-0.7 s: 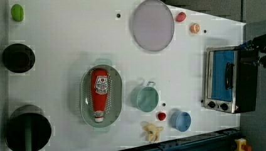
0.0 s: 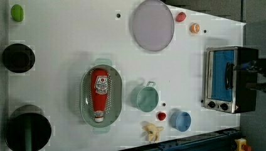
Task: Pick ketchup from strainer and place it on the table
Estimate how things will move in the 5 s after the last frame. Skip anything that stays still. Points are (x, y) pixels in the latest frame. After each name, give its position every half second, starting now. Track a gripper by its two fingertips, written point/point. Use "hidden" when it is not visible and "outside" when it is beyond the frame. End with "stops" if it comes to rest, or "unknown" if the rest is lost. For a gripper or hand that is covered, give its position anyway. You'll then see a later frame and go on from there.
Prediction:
red ketchup bottle: (100, 93) (100, 93) (100, 93) (100, 93) (100, 93) (100, 94) (105, 96) (117, 94) (142, 86) (183, 67) (211, 61)
robot gripper: (234, 68)/(246, 86) (164, 87)/(180, 94) (124, 95)/(142, 96) (107, 94)/(125, 95) (89, 93)/(108, 94) (90, 91)/(106, 92) (94, 94)/(110, 95) (106, 92)/(122, 94) (130, 83)/(147, 85) (173, 63)/(189, 66) (201, 57)/(217, 62)

